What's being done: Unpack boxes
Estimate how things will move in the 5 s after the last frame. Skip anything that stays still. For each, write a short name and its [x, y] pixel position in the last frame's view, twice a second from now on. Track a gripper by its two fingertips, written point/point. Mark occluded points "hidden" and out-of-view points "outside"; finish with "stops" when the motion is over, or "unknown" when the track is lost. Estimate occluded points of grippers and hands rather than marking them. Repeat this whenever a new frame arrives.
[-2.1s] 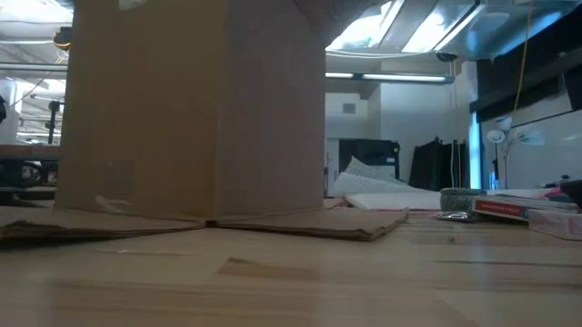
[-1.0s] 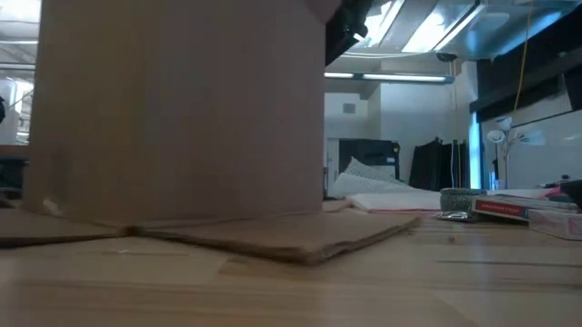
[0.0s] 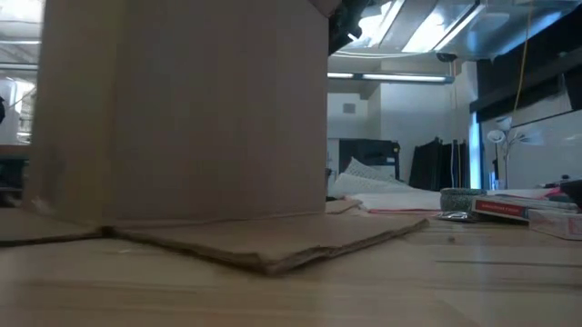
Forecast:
brown cardboard box: [182, 126] [196, 124] [199, 123] [204, 121] [227, 111] [220, 116] [219, 119] [224, 120] [231, 120] stops
robot's left gripper: [218, 27]/[203, 32] outside outside outside [239, 13]/[232, 13] [231, 36]/[220, 32] [230, 37]/[218, 31] [230, 36]/[219, 30] outside [261, 27]/[257, 12] [264, 32]/[256, 8]
robot's right gripper: [309, 59]/[317, 63] [308, 55]/[316, 59] outside outside outside [331, 21]/[331, 21] [341, 86]/[341, 86] [339, 100]/[339, 100] [349, 5]/[352, 9] outside outside

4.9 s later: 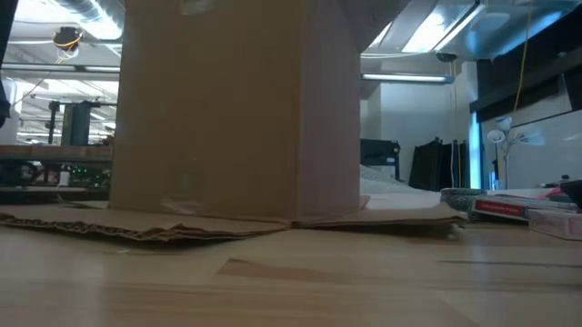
brown cardboard box: [237, 121] [224, 120] [202, 124] [183, 124] [150, 127] [136, 130] [176, 120] [216, 111] [252, 104] [264, 98] [256, 89]
robot's left gripper: [263, 25]/outside [255, 57]/[249, 33] outside outside outside outside outside outside outside outside outside

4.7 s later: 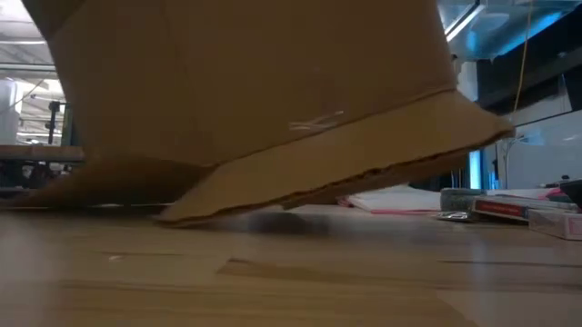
brown cardboard box: [256, 96] [256, 84] [256, 72] [242, 83] [205, 103] [191, 125] [197, 150] [195, 163] [187, 166] [179, 169] [177, 169]
robot's left gripper: outside outside outside outside outside outside [149, 57]/[154, 53] [138, 172]/[144, 179] [112, 174]/[117, 182] [154, 114]/[159, 115] [186, 101]/[187, 100]
robot's right gripper: outside outside outside [297, 55]/[297, 54] [250, 102]/[254, 99] [247, 8]/[253, 21] [303, 75]/[305, 74] [325, 178]/[327, 176] [281, 198]/[281, 198] [291, 97]/[291, 97] [364, 85]/[364, 85]

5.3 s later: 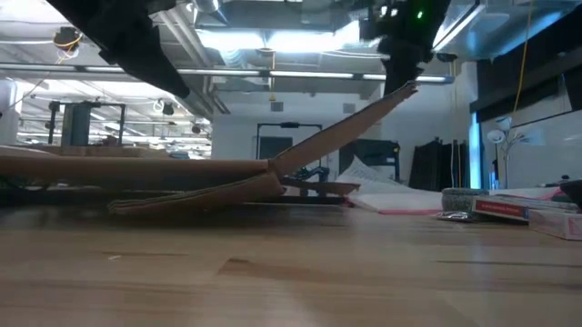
white mesh pouch with pink trim: [446, 201] [446, 201] [446, 201] [447, 202] [443, 201] [442, 201] [442, 201] [442, 201] [442, 202] [442, 199] [433, 184]
robot's left gripper: [188, 104]/[189, 103] [181, 116]/[182, 116] [189, 111]/[191, 110] [194, 114]/[198, 114] [196, 113]/[200, 112] [199, 108]/[203, 107] stops
robot's right gripper: [387, 107]/[390, 105] [392, 155]/[394, 151] [401, 181]/[408, 180] [418, 215]/[419, 213] [413, 165]/[413, 165] [395, 126]/[396, 126] [386, 160]/[393, 162] [385, 182]/[384, 181] [391, 210]/[389, 208] [396, 206]/[396, 206] [382, 161]/[382, 161]

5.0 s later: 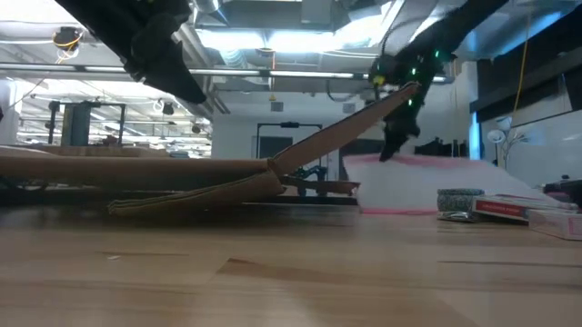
brown cardboard box: [177, 169] [176, 167] [176, 166] [176, 166] [178, 172] [180, 176] [180, 178] [181, 180] stops
white mesh pouch with pink trim: [433, 184] [420, 155] [410, 123] [392, 83] [309, 67] [276, 99] [254, 101] [249, 95] [261, 98] [259, 101] [254, 104]
robot's left gripper: [202, 109]/[205, 108] [209, 102]/[212, 102] [220, 80]/[228, 74] [223, 65]/[231, 59] [224, 44]/[232, 37] [215, 23]/[222, 13] [227, 21]/[228, 20] [227, 4]/[227, 4] [233, 3]/[233, 3] [233, 2]/[233, 2] [229, 11]/[229, 11]
robot's right gripper: [382, 161]/[382, 161] [386, 98]/[386, 98] [380, 69]/[380, 69] [383, 13]/[383, 13] outside [264, 35]/[264, 35] [255, 26]/[256, 26] outside outside outside outside

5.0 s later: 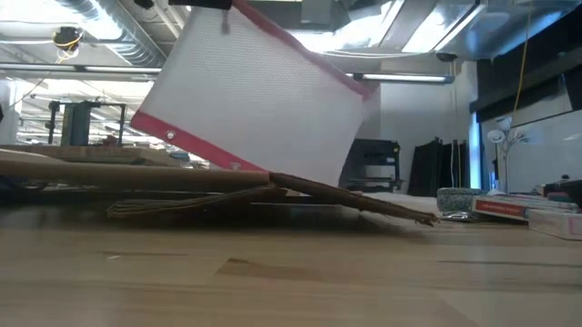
white mesh pouch with pink trim: [254, 104] [249, 93] [264, 96] [267, 96] [267, 96] [260, 109] [259, 130] [259, 142] [258, 144] [256, 144] [266, 141]
robot's left gripper: [229, 11]/[229, 11] outside outside [229, 4]/[229, 4] [228, 6]/[228, 6] [221, 22]/[221, 22] [206, 104]/[205, 104] [194, 124]/[194, 124] [196, 122]/[195, 123] [197, 122]/[197, 122] [187, 114]/[187, 114]
robot's right gripper: outside [264, 13]/[264, 13] [242, 5]/[241, 1] outside outside [277, 47]/[277, 47] [272, 61]/[272, 61] [216, 75]/[216, 74] [190, 115]/[187, 100] [185, 120]/[184, 119] [240, 138]/[240, 138]

